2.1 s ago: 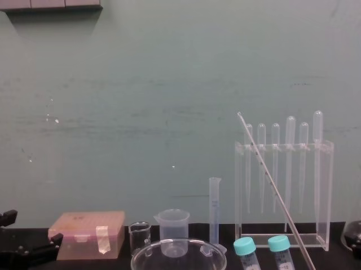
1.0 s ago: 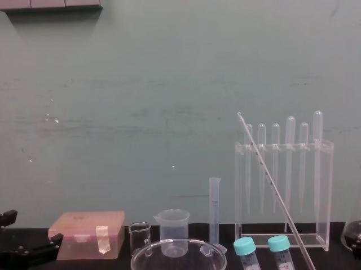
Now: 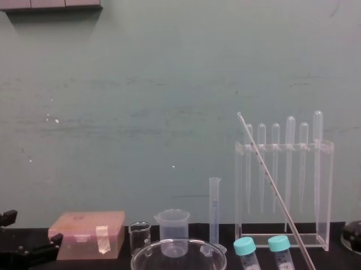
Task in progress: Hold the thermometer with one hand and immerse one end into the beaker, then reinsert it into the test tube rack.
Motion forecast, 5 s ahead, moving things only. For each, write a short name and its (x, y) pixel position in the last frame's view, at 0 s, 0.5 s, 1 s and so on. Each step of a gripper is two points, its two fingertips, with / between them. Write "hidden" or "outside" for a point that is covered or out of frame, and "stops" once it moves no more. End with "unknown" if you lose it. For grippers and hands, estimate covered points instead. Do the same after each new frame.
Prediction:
glass thermometer: (287, 214) (287, 214) (287, 214) (287, 214) (287, 214) (286, 214) (286, 214) (286, 214) (292, 179) (308, 156) (259, 52)
right gripper: (354, 244)/(347, 231) (335, 164)/(353, 168) (277, 153)/(300, 152) (240, 167)/(267, 160) (232, 168)/(262, 161) (235, 167)/(255, 161) (241, 165)/(255, 162) (248, 164)/(254, 162) (260, 120)/(267, 120) (284, 93)/(290, 94) outside

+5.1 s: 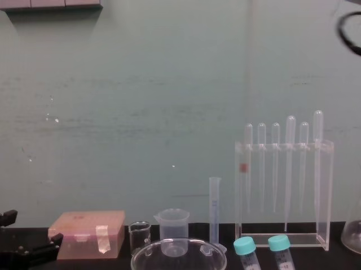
glass thermometer: (249, 31) (223, 77) (196, 122) (170, 168) (170, 172) stops
right gripper: outside outside outside (146, 109)/(153, 111) (147, 114)/(154, 116) (146, 115)/(153, 116) (145, 114)/(152, 116) (145, 114)/(152, 116) (145, 116)/(153, 117) stops

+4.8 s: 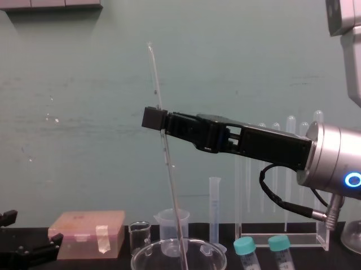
glass thermometer: (171, 173) (170, 173) (169, 173) (170, 174) (170, 173) (169, 172) (169, 172) (173, 140) (206, 47) (303, 44) (335, 127)
right gripper: (146, 117)/(153, 119) (145, 117)/(152, 119) (144, 118)/(151, 119) (145, 118)/(152, 120) (145, 117)/(153, 118) (145, 116)/(152, 118) (144, 116)/(151, 118) (145, 106)/(152, 107) outside outside (315, 40)/(321, 43)

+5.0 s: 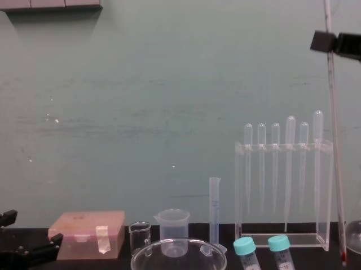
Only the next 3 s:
glass thermometer: (335, 127) (320, 145) (315, 170) (310, 195) (301, 205) (291, 211) (285, 214)
right gripper: (315, 40)/(321, 43) (300, 76)/(306, 79) (291, 108)/(298, 110) (283, 140)/(289, 141) (277, 147)/(287, 146) (273, 148)/(287, 144) (270, 148)/(287, 143)

